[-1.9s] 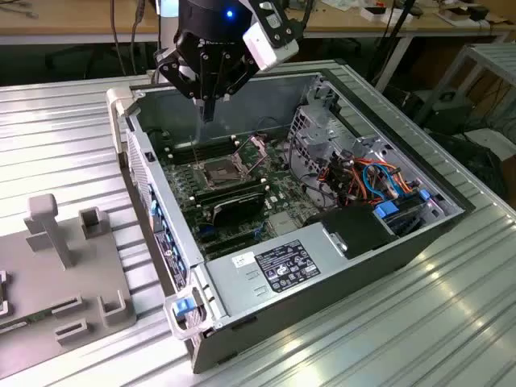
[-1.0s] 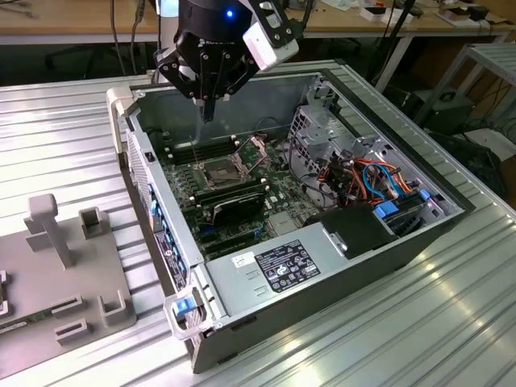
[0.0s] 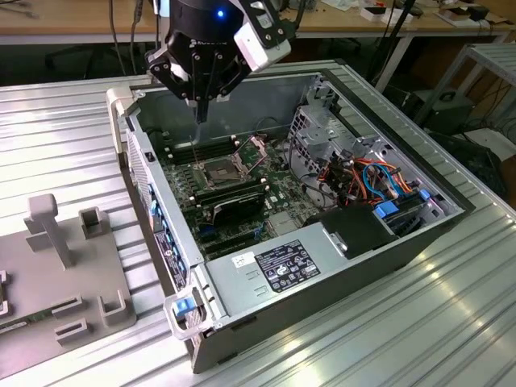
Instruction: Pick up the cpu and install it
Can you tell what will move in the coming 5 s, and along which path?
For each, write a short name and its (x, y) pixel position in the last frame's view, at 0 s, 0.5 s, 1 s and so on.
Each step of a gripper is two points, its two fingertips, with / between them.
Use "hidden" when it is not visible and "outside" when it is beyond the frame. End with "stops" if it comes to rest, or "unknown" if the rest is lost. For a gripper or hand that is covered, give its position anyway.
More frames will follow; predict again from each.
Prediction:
gripper: (201, 117)/(200, 117) (193, 119)/(193, 119) (185, 120)/(185, 120) (178, 121)/(177, 121) (176, 121)/(175, 121) (176, 121)/(175, 122) (172, 122)/(171, 122) (167, 123)/(166, 123) (161, 124)/(160, 124) stops

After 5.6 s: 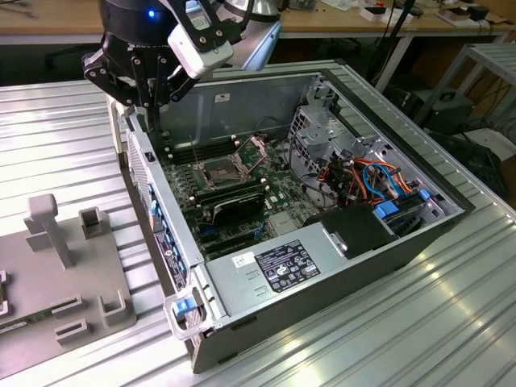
gripper: (154, 125)/(153, 125) (147, 126)/(147, 126) (139, 127)/(138, 127) (129, 129)/(128, 129) (121, 130)/(121, 130) (116, 131)/(116, 131) (112, 131)/(111, 131) (107, 132)/(107, 132) (102, 133)/(101, 133) (97, 134)/(97, 134) (91, 135)/(91, 135)

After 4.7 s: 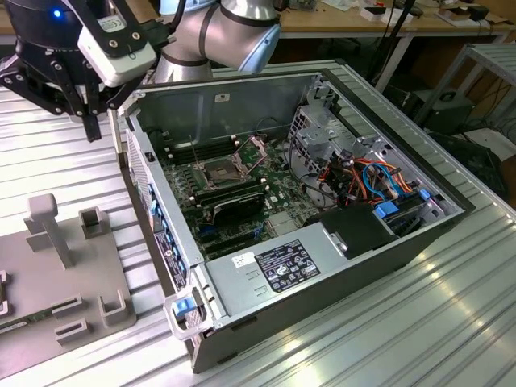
gripper: (96, 134)/(95, 134) (87, 135)/(86, 135) (80, 137)/(79, 137) (71, 138)/(71, 138) (64, 139)/(63, 139) (56, 141)/(55, 141) (48, 142)/(48, 142) (39, 144)/(39, 144) (28, 146)/(28, 146) (18, 148)/(17, 148) (6, 150)/(5, 150)

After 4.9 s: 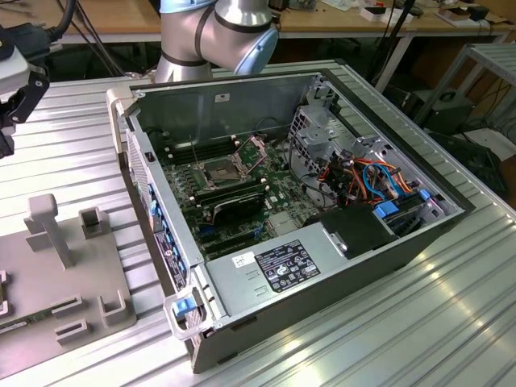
gripper: (8, 149)/(8, 149) outside outside outside outside outside outside outside outside outside outside

